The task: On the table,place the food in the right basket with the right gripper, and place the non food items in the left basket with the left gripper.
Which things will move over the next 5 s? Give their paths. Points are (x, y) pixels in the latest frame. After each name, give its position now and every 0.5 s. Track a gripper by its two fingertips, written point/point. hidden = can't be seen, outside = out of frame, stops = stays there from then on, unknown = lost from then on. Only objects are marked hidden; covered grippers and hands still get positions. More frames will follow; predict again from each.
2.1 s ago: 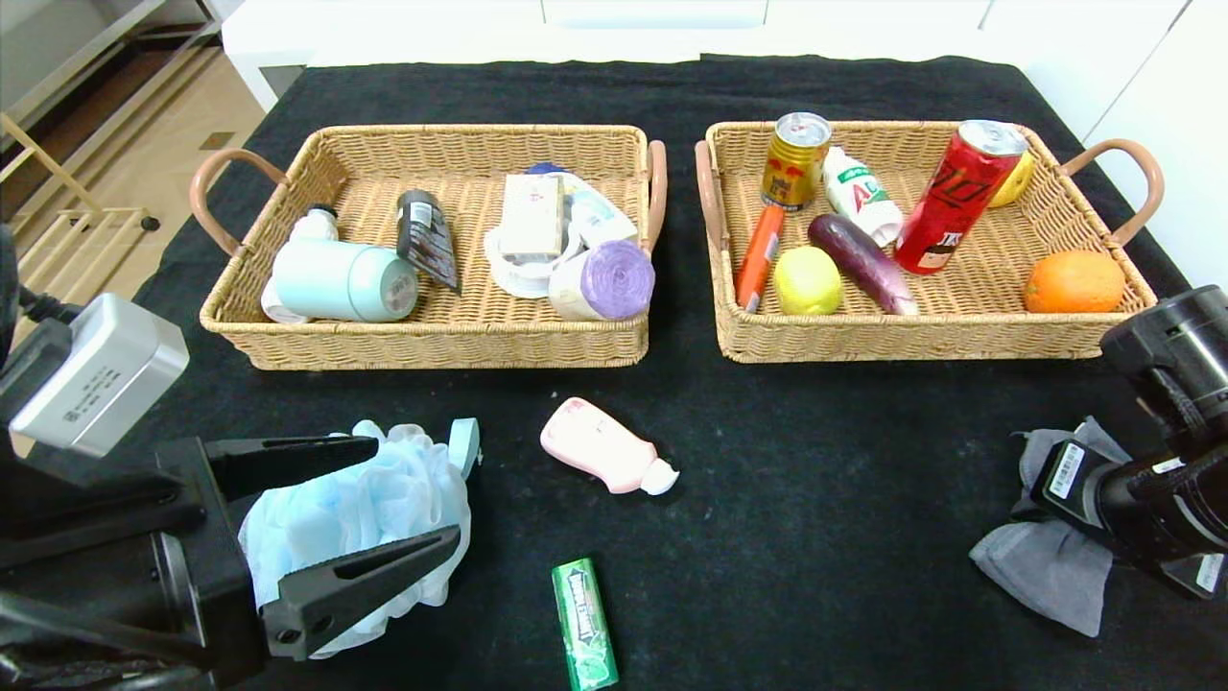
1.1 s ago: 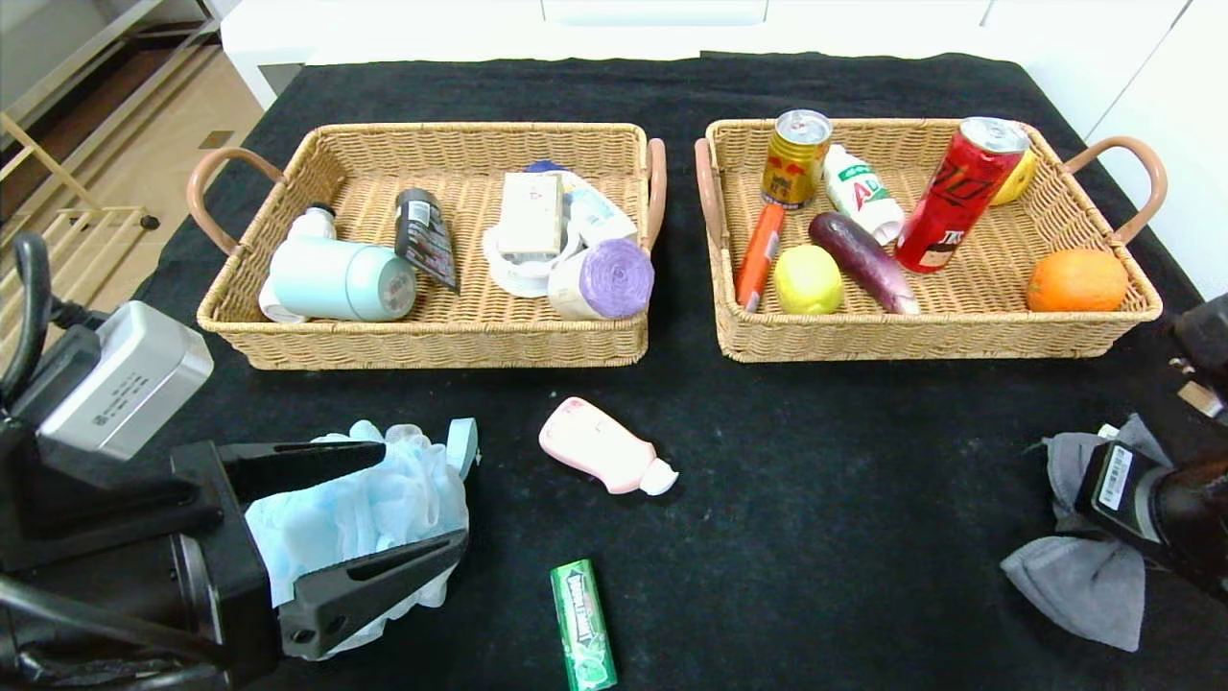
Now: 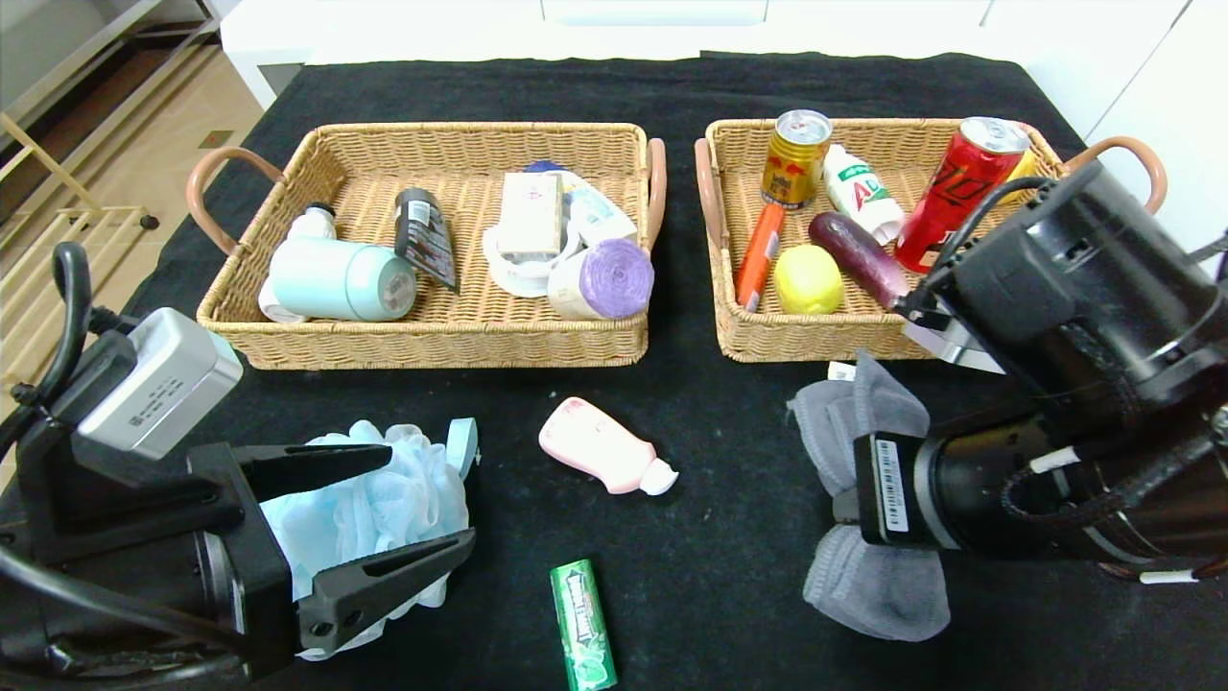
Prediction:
gray towel: (869, 499) (777, 480) (748, 486) (737, 518) stops
left gripper: (393, 453)/(476, 536) (391, 453)/(474, 536) (391, 453)/(474, 536) (391, 453)/(474, 535) (391, 453)/(474, 534) (377, 440)/(463, 523) (359, 428)/(452, 509) (335, 419)/(444, 500) (269, 388)/(394, 458) (198, 404)/(333, 460) (233, 429)/(362, 477)
right gripper: (837, 499)/(835, 514) (746, 486)/(744, 501) (712, 488)/(710, 503) (698, 479)/(698, 505) (686, 471)/(686, 508) (771, 483)/(714, 546) (906, 506)/(884, 643) (935, 505)/(915, 658) (961, 506)/(935, 659) (995, 511)/(973, 676) (1018, 512)/(997, 689)

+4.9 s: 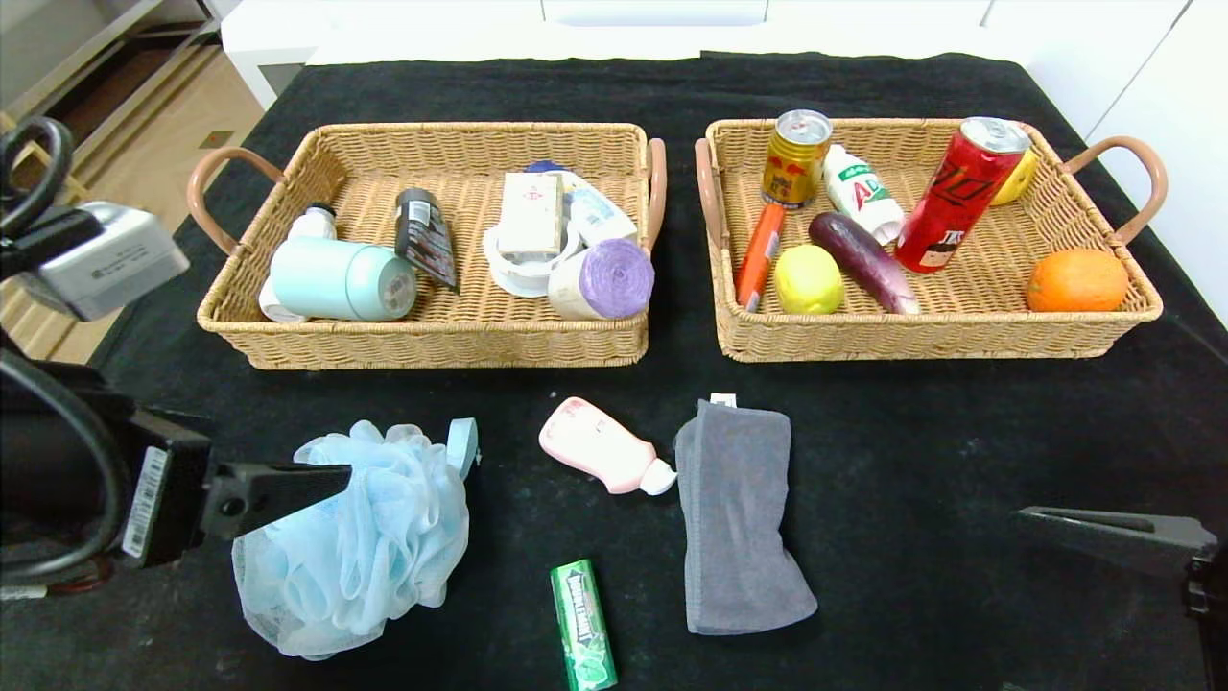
light blue bath pouf: (353, 537) (354, 540) (360, 545) (362, 552) (357, 558) (354, 560) (338, 554) (287, 491) (290, 395) (324, 291) (358, 187)
left gripper: (219, 424)/(353, 474) (272, 443)/(387, 485) (324, 471)/(422, 507) (359, 501)/(440, 531) (374, 517)/(431, 539) (389, 524)/(414, 536) (378, 514)/(394, 522) (322, 441)/(336, 449) (317, 340)/(330, 348) (343, 235)/(356, 242) (369, 129)/(382, 137)

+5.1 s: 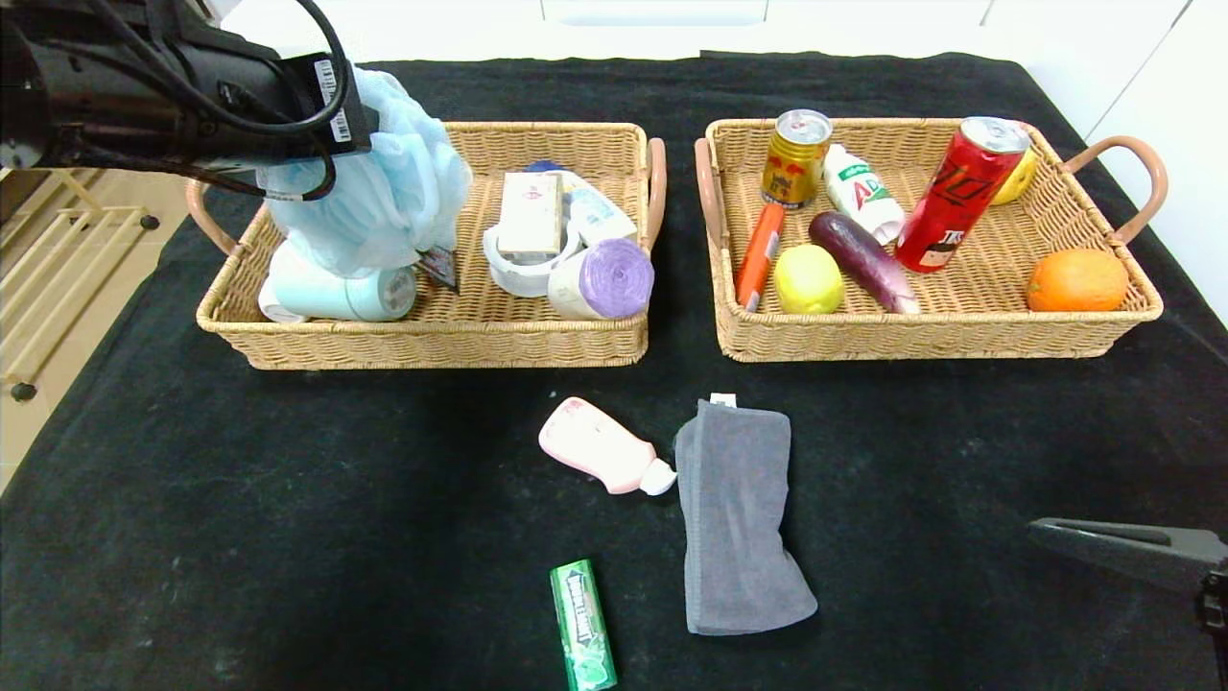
light blue bath pouf: (363, 173) (383, 194) (403, 215) (428, 242) stops
left gripper: (372, 115)/(386, 123) (400, 128)/(414, 137) (428, 140)/(443, 152) (399, 131)/(445, 148) (400, 163)/(454, 184) (435, 234)/(490, 263) (489, 324)/(543, 364) (536, 382)/(584, 433) (568, 400)/(605, 463) (552, 409)/(597, 482) (538, 419)/(603, 489)

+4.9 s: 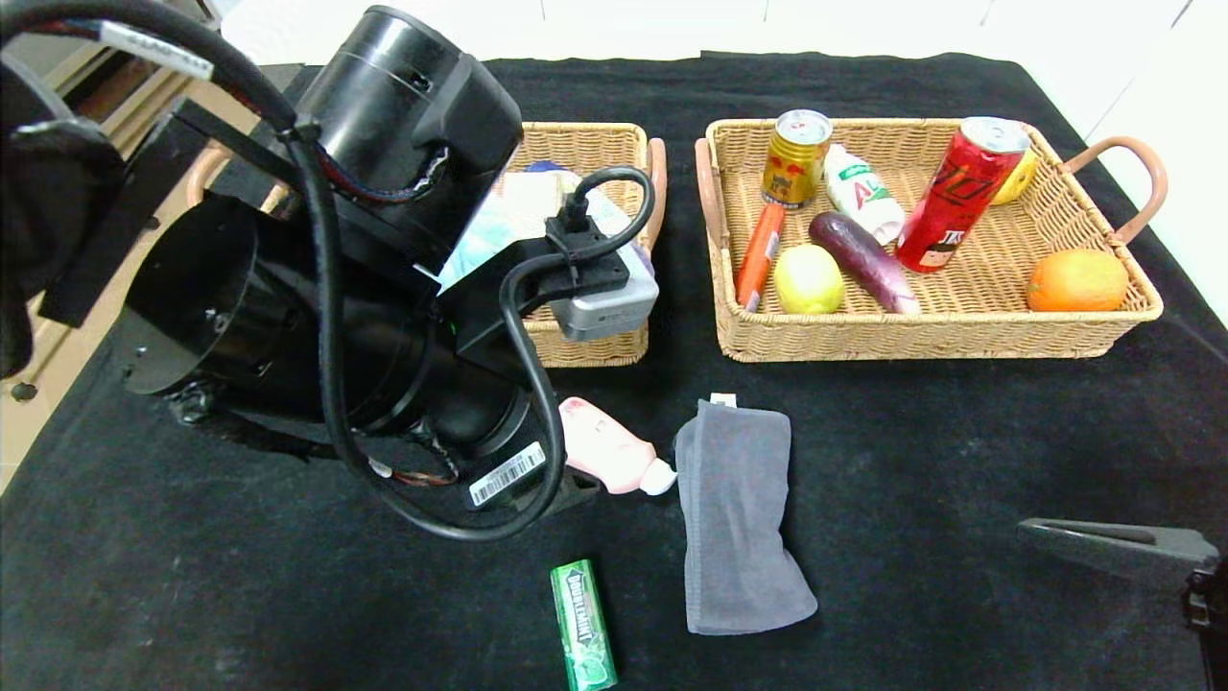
pink bottle: (606, 447) (606, 447) (606, 447) (606, 447) (606, 447) (606, 447) (606, 449) (597, 454) (582, 462) (578, 458) (574, 455)
left gripper: (531, 420)/(599, 491) (573, 413)/(625, 480) (578, 423)/(623, 498) (583, 427)/(621, 504) (584, 431)/(619, 512) (585, 435)/(618, 519) (587, 439)/(618, 521) (584, 443)/(611, 511) (578, 444)/(599, 492) (570, 440)/(595, 488) (564, 434)/(591, 483)
right gripper: (1017, 524)/(998, 689) (1035, 522)/(1016, 689) (1038, 532)/(1019, 689) (1036, 538)/(1017, 689) (1036, 539)/(1017, 689) stops

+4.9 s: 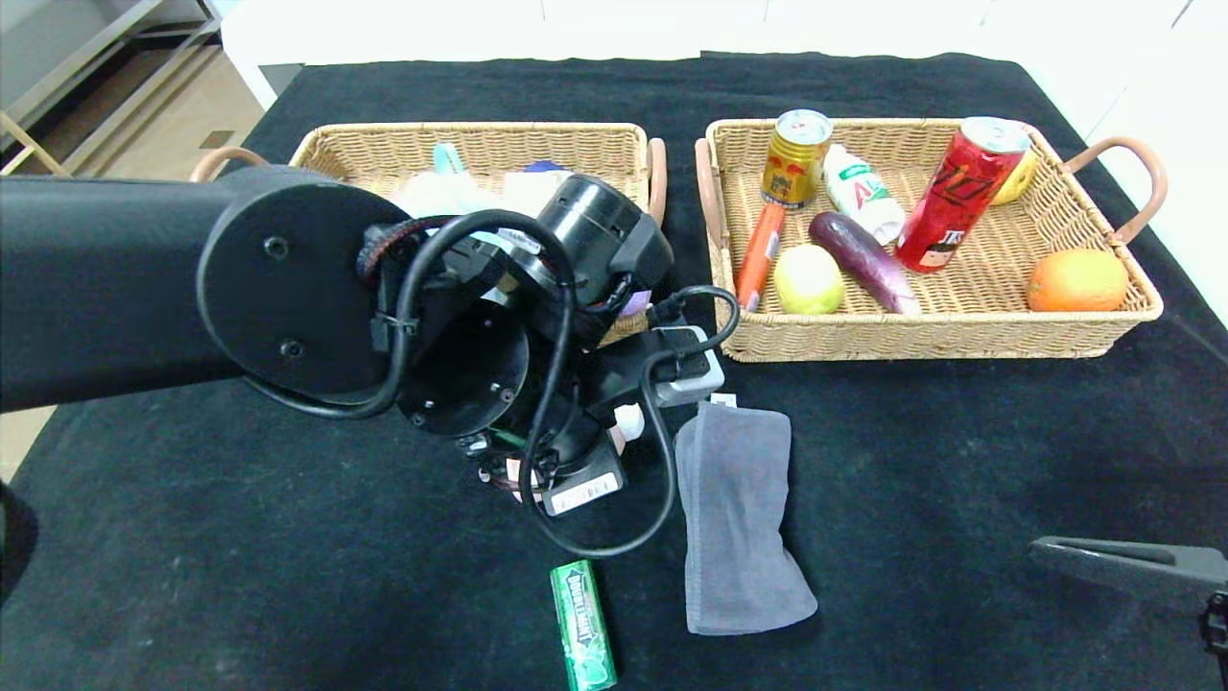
pink bottle: (574, 455) (577, 452) (581, 449) (583, 447) (584, 444) (585, 440) (585, 440) (584, 441) (576, 426) (559, 386) (542, 347)
left gripper: (564, 436)/(591, 484) (561, 424)/(593, 480) (559, 412)/(595, 477) (557, 404)/(598, 474) (563, 407)/(607, 476) (570, 412)/(614, 483) (570, 417)/(611, 484) (571, 421)/(605, 472) (565, 408)/(594, 449) (547, 368)/(578, 409) (530, 328)/(562, 370)

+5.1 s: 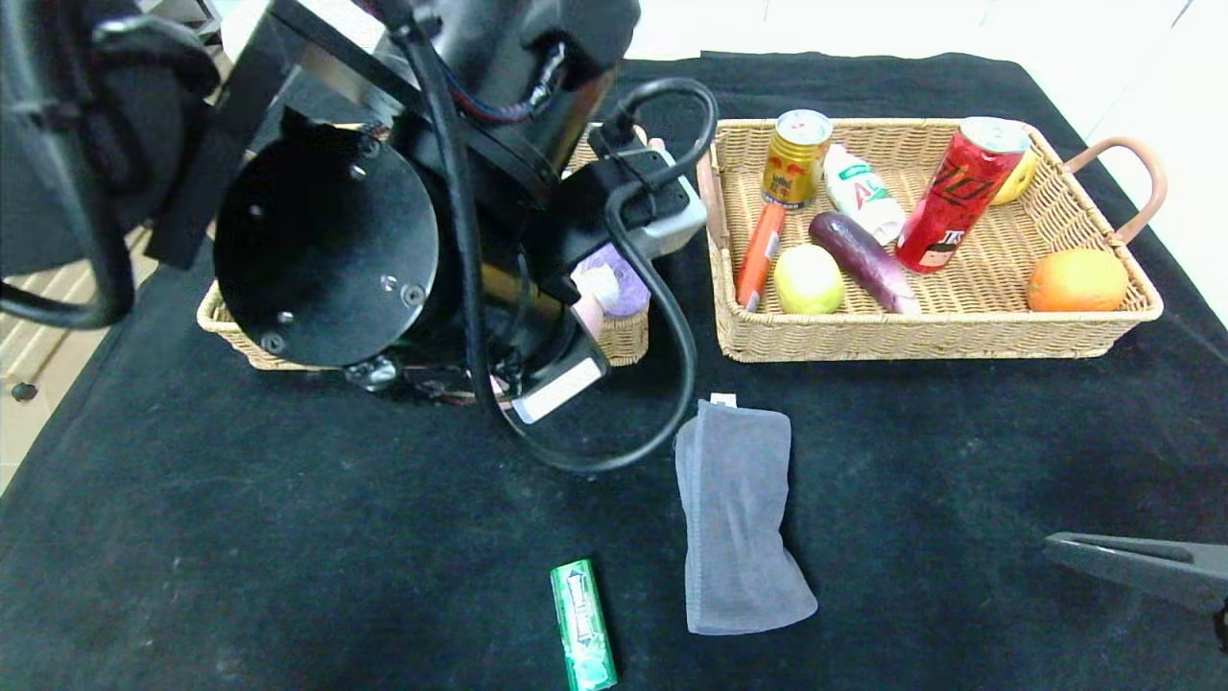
pink bottle: (539, 342) (501, 240) (509, 184) (539, 227) (544, 230) (545, 230) (545, 230) hidden (545, 230) stops
left gripper: (528, 322)/(560, 365) (489, 222)/(531, 255) (491, 175)/(538, 199) (514, 206)/(568, 226) (491, 167)/(572, 195) (534, 137)/(613, 171) (614, 177)/(685, 208) (695, 307)/(774, 325) (699, 405)/(801, 411) (690, 457)/(794, 470) (686, 486)/(794, 501)
right gripper: (1044, 541)/(1025, 689) (1040, 543)/(1021, 689) (1037, 545)/(1017, 689) (1027, 549)/(1008, 689) (1025, 551)/(1006, 689) (1023, 552)/(1004, 689) (1026, 553)/(1007, 689) (1031, 555)/(1012, 689) (1049, 550)/(1030, 689) (1099, 502)/(1082, 689) (1120, 495)/(1103, 689)

